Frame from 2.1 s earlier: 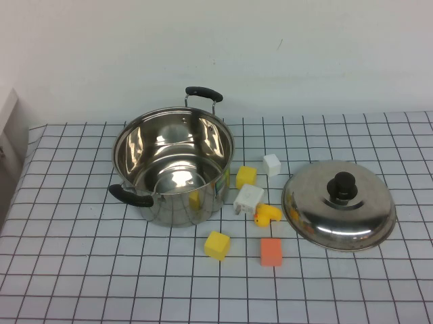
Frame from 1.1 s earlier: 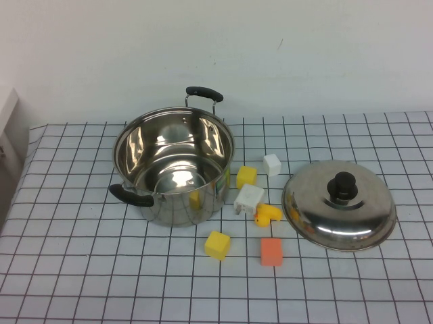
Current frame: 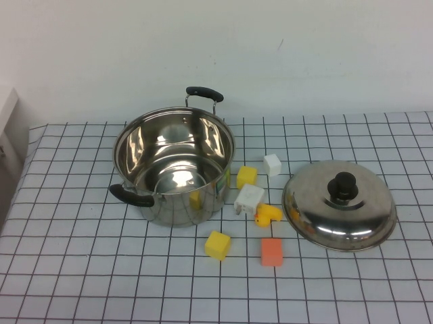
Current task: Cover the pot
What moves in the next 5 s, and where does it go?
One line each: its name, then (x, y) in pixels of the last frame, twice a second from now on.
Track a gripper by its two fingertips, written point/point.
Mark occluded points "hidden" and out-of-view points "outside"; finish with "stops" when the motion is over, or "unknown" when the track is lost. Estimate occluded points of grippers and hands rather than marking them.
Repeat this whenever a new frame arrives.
steel pot lid with black knob: (339, 205) (339, 205) (339, 205) (339, 205) (339, 205) (338, 204) (352, 179) (342, 136) (229, 103) (177, 129) (171, 139)
robot's right gripper: outside outside (364, 170)/(397, 165) (325, 166)/(352, 161) (332, 187)/(359, 185) (335, 187)/(358, 186) (356, 170)/(377, 166) (345, 96)/(370, 87) (210, 68)/(230, 58) (164, 104)/(182, 96) (162, 124)/(179, 116)

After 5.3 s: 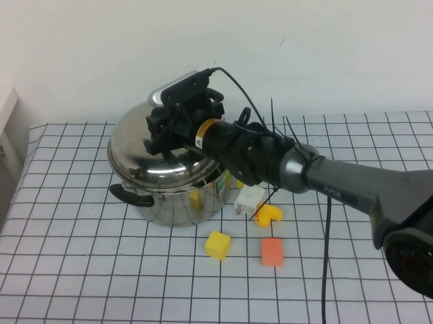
steel pot lid with black knob: (168, 145) (178, 143) (175, 141) (174, 144) (174, 145) stops
robot's right gripper: (157, 123)/(173, 114) (165, 122)/(182, 113) (164, 119)/(181, 111) (165, 121)/(182, 114) (165, 122)/(182, 115) (166, 125)/(185, 116) (165, 126)/(188, 118) (166, 124)/(185, 118) (174, 93)/(204, 80) (249, 53)/(250, 53) (317, 133)/(317, 133)

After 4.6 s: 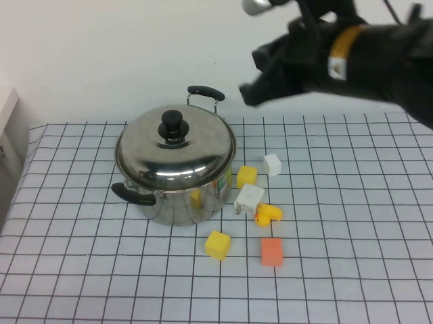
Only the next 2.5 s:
robot's right gripper: (261, 57)/(261, 57) (340, 158)/(340, 158) (417, 224)/(417, 224) outside outside outside

